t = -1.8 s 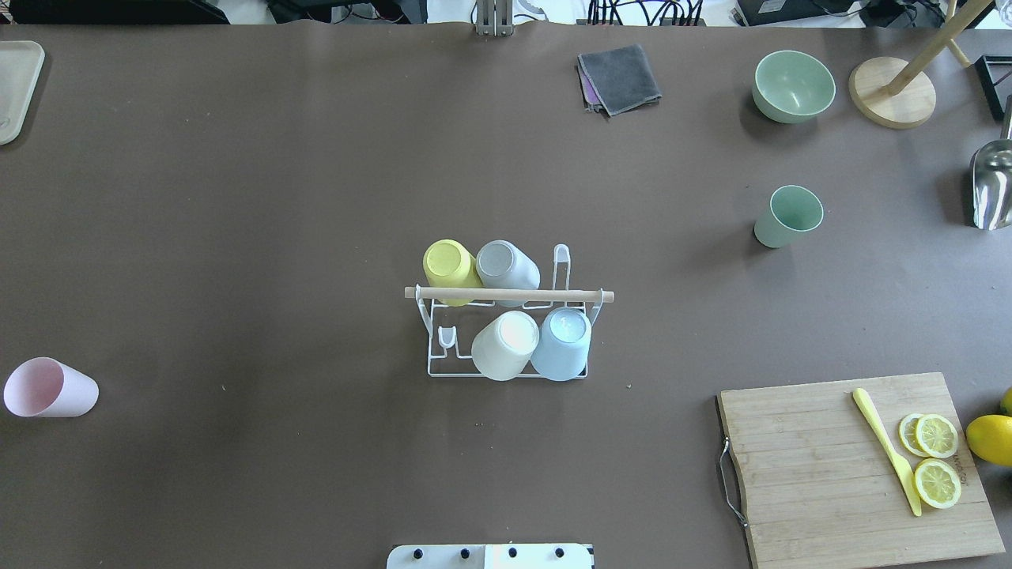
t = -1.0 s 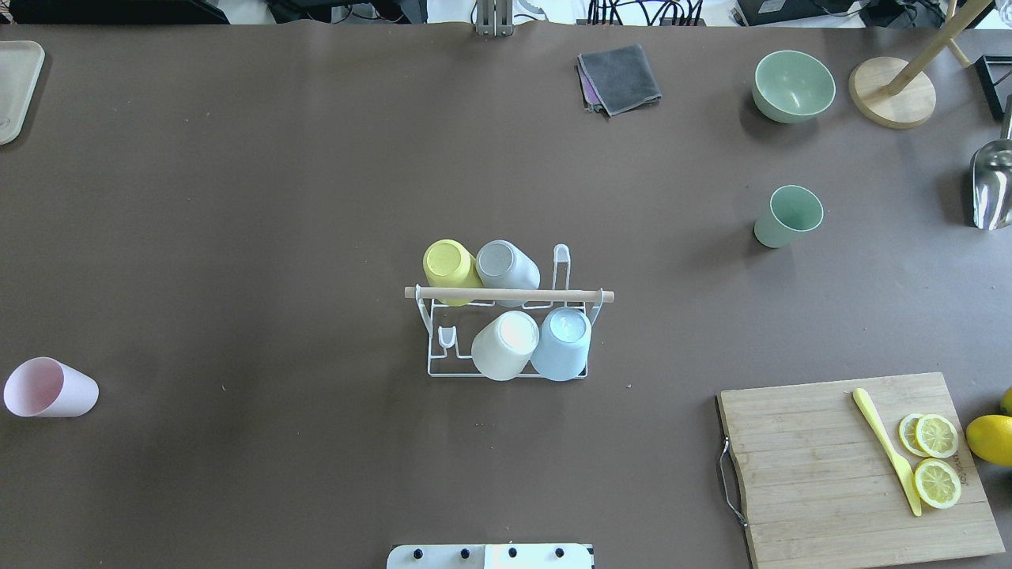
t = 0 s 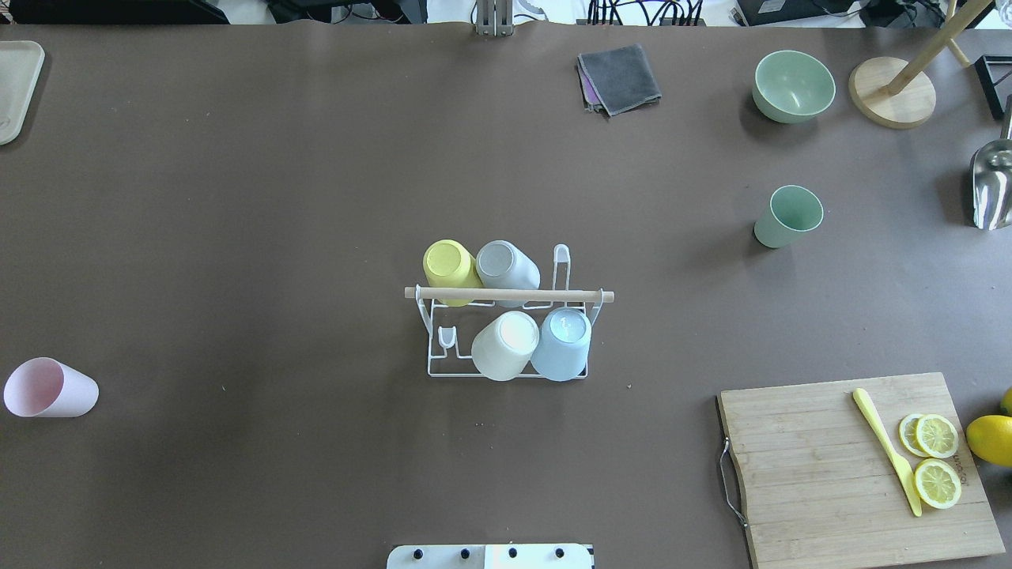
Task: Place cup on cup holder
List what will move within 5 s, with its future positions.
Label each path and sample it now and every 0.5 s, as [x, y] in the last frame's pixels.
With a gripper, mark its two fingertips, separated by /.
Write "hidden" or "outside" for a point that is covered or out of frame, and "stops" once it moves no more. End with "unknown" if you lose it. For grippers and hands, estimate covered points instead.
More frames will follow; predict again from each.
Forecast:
robot's left gripper: outside outside outside outside outside outside outside [16, 303]/[15, 369] [36, 324]/[32, 388] [55, 325]/[51, 389] [69, 329]/[66, 391]
robot's right gripper: outside outside [980, 220]/outside [911, 218]/[961, 196] [854, 193]/[903, 169] [815, 178]/[861, 152] [788, 175]/[835, 147] [773, 186]/[819, 159] [777, 190]/[812, 162] [776, 184]/[806, 157] [761, 185]/[798, 157]

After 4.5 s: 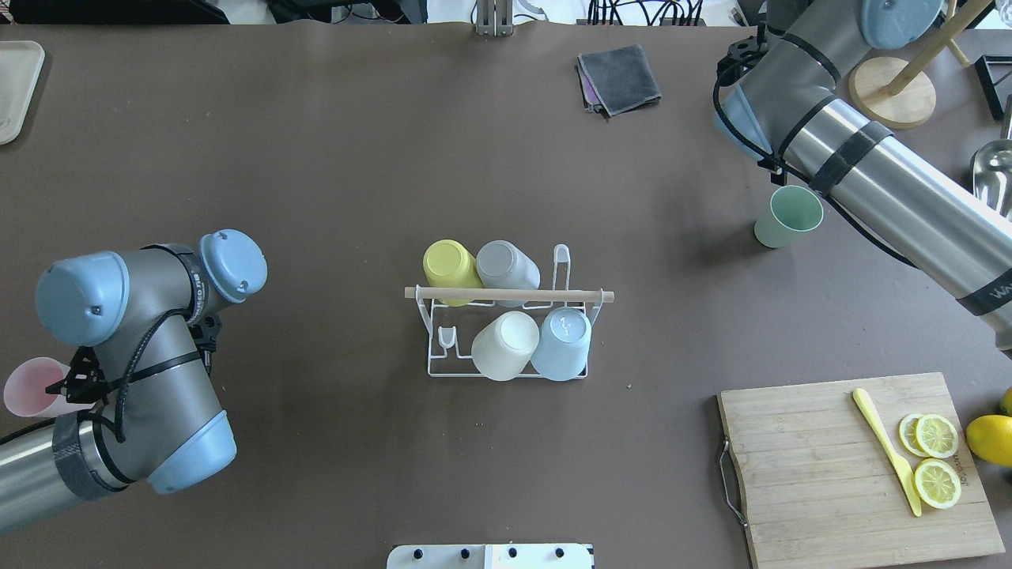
robot's left gripper: [55, 325]/[51, 389] [69, 330]/[66, 391] [66, 332]/[66, 394] [60, 336]/[64, 398] [58, 346]/[61, 407] [50, 354]/[55, 414] [44, 360]/[50, 421] [33, 365]/[38, 426] [26, 368]/[31, 428] [19, 370]/[23, 431] [18, 373]/[22, 431]
robot's right gripper: [776, 184]/[806, 157] [761, 186]/[798, 158] [749, 208]/[787, 178] [762, 205]/[792, 168] [752, 218]/[776, 178] [755, 225]/[776, 183] [761, 233]/[780, 191] [770, 237]/[786, 194] [784, 241]/[797, 198] [793, 239]/[802, 202] [804, 226]/[811, 195]

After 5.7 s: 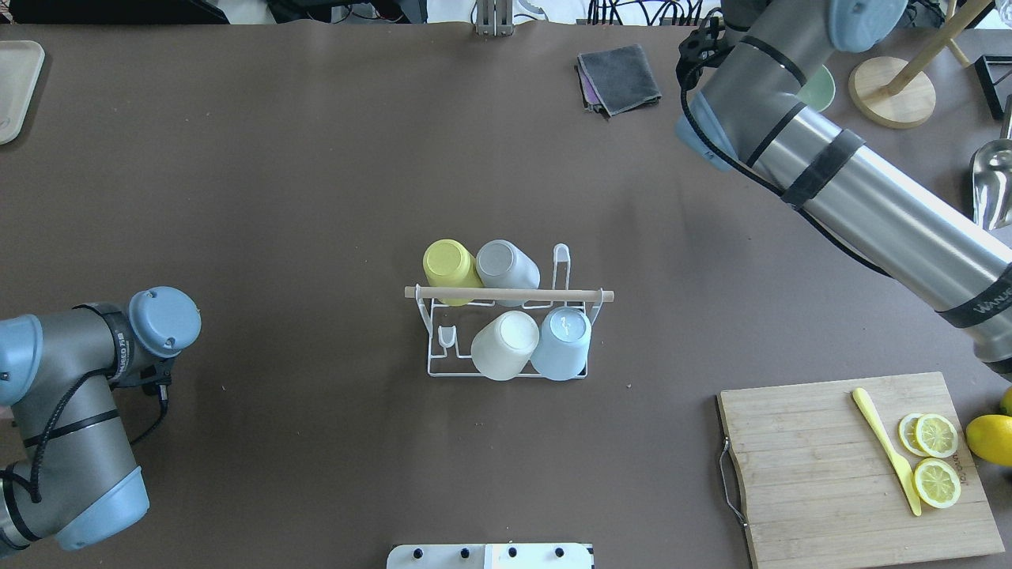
pink cup: [19, 389] hidden [32, 212] [43, 188] [64, 145] [124, 147] [188, 153] [215, 149] [238, 161] [295, 218] [356, 277]
mint green cup: hidden [718, 85] [706, 72] [700, 62] [705, 62] [666, 89] [623, 120] [602, 148] [589, 172] [573, 174] [563, 179]
robot's left gripper: [15, 376]/[17, 422] outside outside [32, 144]/[41, 198] [56, 116]/[65, 173] [117, 132]/[128, 186] [186, 140]/[202, 191] [215, 133]/[236, 186] [247, 134]/[269, 190] [321, 197]/[336, 259] [399, 249]/[411, 313]
robot's right gripper: [765, 161]/[776, 129] [728, 117]/[745, 90] [698, 101]/[715, 76] [686, 88]/[704, 62] [693, 92]/[707, 61] [656, 112]/[671, 76] [599, 149]/[617, 114] [582, 180]/[596, 142] [578, 206]/[586, 166] [558, 204]/[563, 162] [552, 212]/[555, 166]

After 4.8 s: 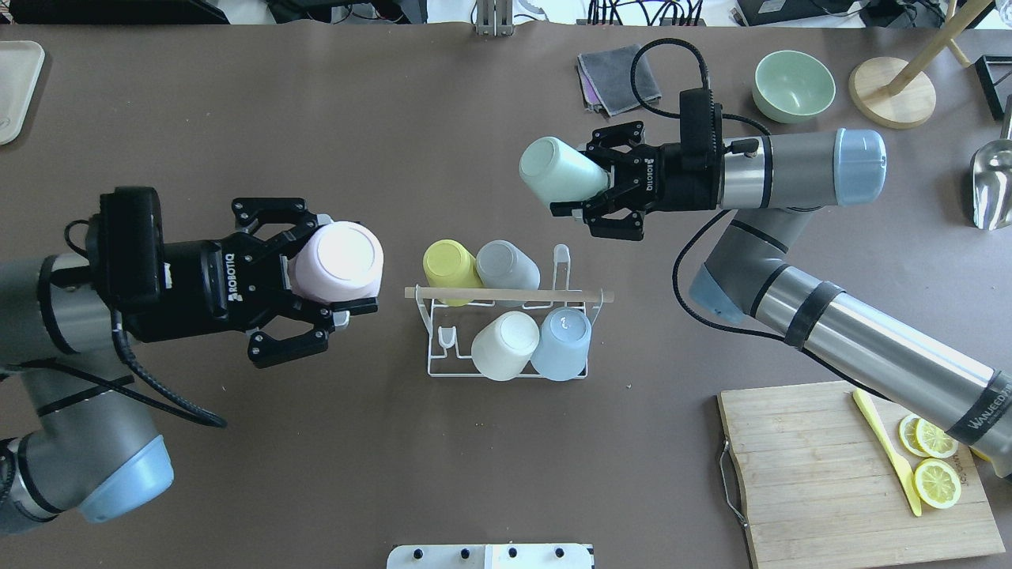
pink cup: [335, 264] [381, 293] [401, 296] [417, 300] [430, 313] [442, 309] [447, 317] [450, 323] [449, 329] [449, 334] [448, 338]
mint green cup: [561, 172] [566, 188] [556, 199] [553, 216] [555, 237] [568, 237] [572, 239] [569, 251] [562, 262] stops
robot's left gripper: [366, 231]/[378, 297] [415, 263]/[427, 326] [428, 267]/[442, 325] [441, 271]/[455, 327] [451, 288]/[464, 343] [459, 281]/[474, 334] [468, 288]/[483, 341] [467, 296]/[480, 348] [468, 303]/[481, 356] [461, 290]/[480, 361] [454, 279]/[476, 350]
robot's right gripper: [550, 205]/[554, 160] [553, 218]/[556, 172] [541, 229]/[546, 183] [538, 246]/[543, 201] [541, 266]/[544, 221] [553, 266]/[556, 220] [554, 268]/[558, 223] [561, 277]/[566, 214] [576, 265]/[581, 203] [636, 229]/[641, 175] [695, 199]/[710, 159]

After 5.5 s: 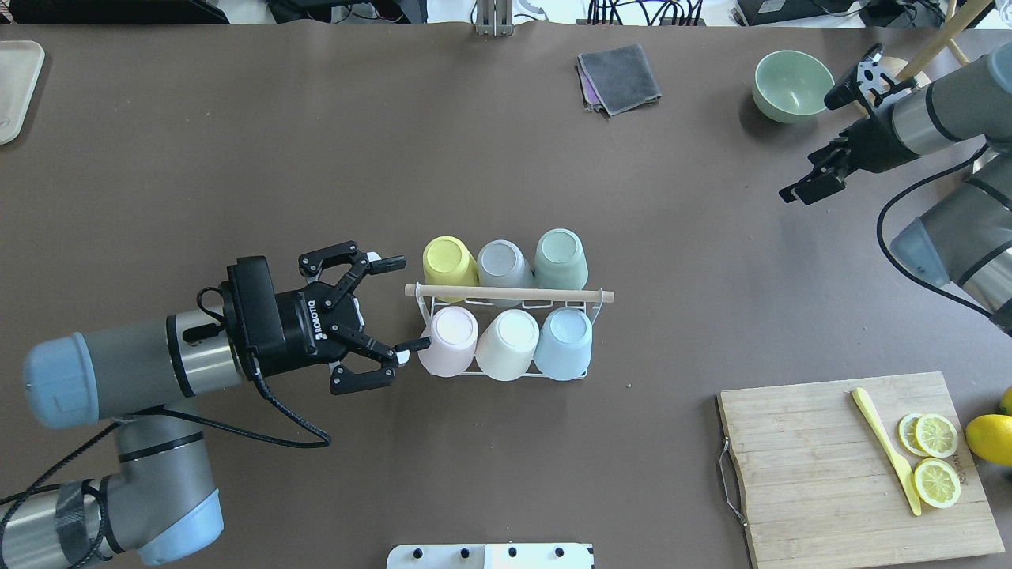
robot's left gripper: [408, 263]/[432, 336] [359, 211]/[386, 278] [287, 172]/[320, 231] [202, 162]/[241, 217] [162, 167]/[205, 220] [107, 190]/[159, 231] outside/[18, 222] outside outside outside outside
robot's right gripper: [781, 196]/[808, 163] [879, 197]/[924, 176] [975, 210]/outside outside outside outside outside outside stops

